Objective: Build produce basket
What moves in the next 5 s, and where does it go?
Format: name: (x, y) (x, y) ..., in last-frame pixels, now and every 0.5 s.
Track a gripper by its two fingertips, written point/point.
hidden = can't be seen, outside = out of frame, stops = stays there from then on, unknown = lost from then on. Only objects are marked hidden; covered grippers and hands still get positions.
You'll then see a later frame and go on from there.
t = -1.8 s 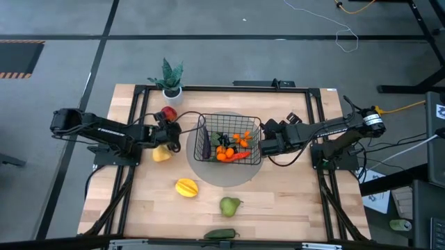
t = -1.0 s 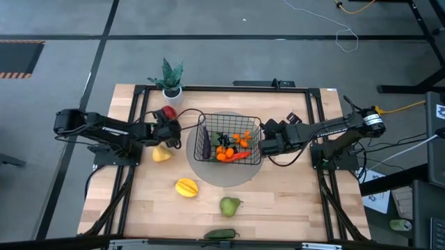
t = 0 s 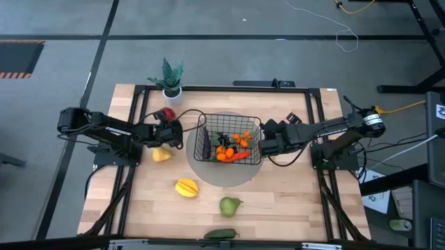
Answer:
red pomegranate: (167, 115) (187, 126) hidden hidden (184, 117) (183, 117) (184, 117) stops
robot's left gripper: (176, 121)/(176, 121) (184, 115)/(184, 115) (189, 116)/(189, 116) (175, 117)/(178, 120) (175, 117)/(180, 124) (173, 121)/(178, 127) (177, 122)/(181, 129) (178, 123)/(182, 130) (177, 121)/(181, 128) (178, 119)/(182, 126) (179, 121)/(180, 121)

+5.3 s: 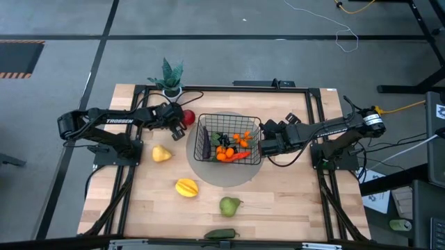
red pomegranate: (187, 117) (184, 108) (207, 122) (214, 141) stops
robot's left gripper: (179, 121)/(179, 121) (177, 113)/(177, 113) (197, 122)/(198, 123) (196, 124)/(198, 131) (180, 148)/(183, 153) (172, 152)/(173, 158) (174, 150)/(175, 156) (173, 152)/(173, 158) (171, 155)/(172, 160) (169, 158)/(169, 164) (169, 159)/(168, 165)

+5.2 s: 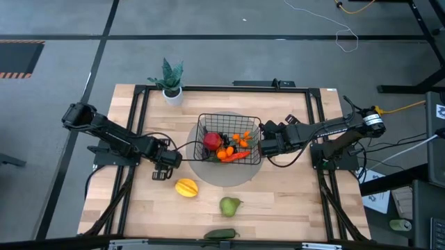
yellow pear: hidden (152, 158) hidden hidden (225, 129) (243, 130) stops
robot's left gripper: (168, 161)/(168, 165) (169, 160)/(169, 160) (170, 146)/(170, 146) (189, 129)/(189, 129) (223, 115)/(223, 117) (221, 110)/(222, 115) (201, 131)/(202, 137) (192, 147)/(194, 153) (189, 158)/(190, 163) (193, 164)/(195, 170) (195, 168)/(196, 174)
robot's right gripper: (272, 133)/(276, 129) (272, 134)/(276, 130) (272, 135)/(276, 131) (272, 136)/(276, 131) (272, 136)/(276, 132) (272, 138)/(276, 134) (272, 138)/(276, 134) (274, 151)/(278, 146) (267, 176)/(271, 173) (231, 207)/(234, 201) (227, 219)/(228, 214)

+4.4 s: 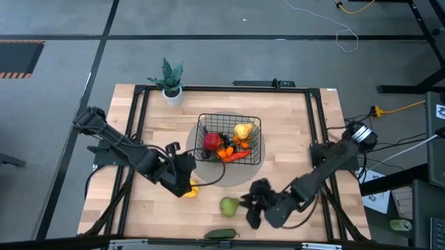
yellow star fruit: (186, 187) hidden hidden hidden (186, 187) hidden hidden hidden hidden (189, 184) (202, 170)
robot's left gripper: (192, 163)/(194, 168) (195, 168)/(197, 173) (190, 176)/(190, 182) (184, 186)/(184, 191) (190, 181)/(191, 186) (190, 185)/(191, 191) (192, 187)/(191, 192) (193, 187)/(192, 192) (193, 191)/(193, 191) (192, 192)/(192, 192) (202, 171)/(202, 171)
robot's right gripper: (239, 202)/(241, 198) (226, 220)/(228, 214) (234, 214)/(235, 208) (236, 211)/(238, 205) (235, 207)/(237, 201) stops

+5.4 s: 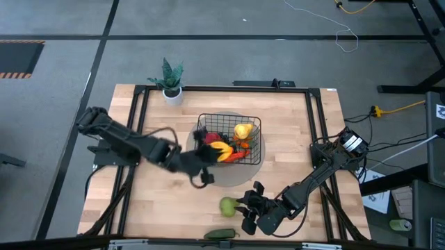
yellow star fruit: (220, 151) (226, 143) (235, 144) (243, 150) (246, 153) stops
robot's left gripper: (223, 151)/(223, 151) (233, 139)/(233, 139) (233, 133)/(234, 138) (225, 140)/(227, 147) (212, 173)/(212, 180) (202, 193)/(201, 201) (197, 200)/(195, 208) stops
robot's right gripper: (234, 208)/(236, 202) (234, 208)/(236, 202) (234, 208)/(236, 202) (234, 208)/(236, 202) (234, 208)/(236, 202) (234, 208)/(236, 202) (239, 211)/(240, 205) (244, 205)/(245, 199) (243, 202)/(244, 197) stops

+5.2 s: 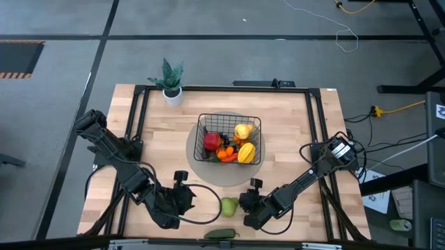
green pear: (229, 206) (228, 206) (229, 208) (226, 208) (224, 201) (225, 192) (228, 180) (232, 167) (230, 146) (229, 133) (232, 144)
robot's right gripper: (240, 202)/(241, 197) (240, 203)/(241, 199) (240, 202)/(240, 201) (238, 202)/(238, 202) (233, 193)/(233, 193) (231, 185)/(231, 185) (235, 179)/(235, 179) (239, 175)/(239, 175) (233, 154)/(233, 154) (232, 131)/(231, 131) (232, 132)/(231, 130)

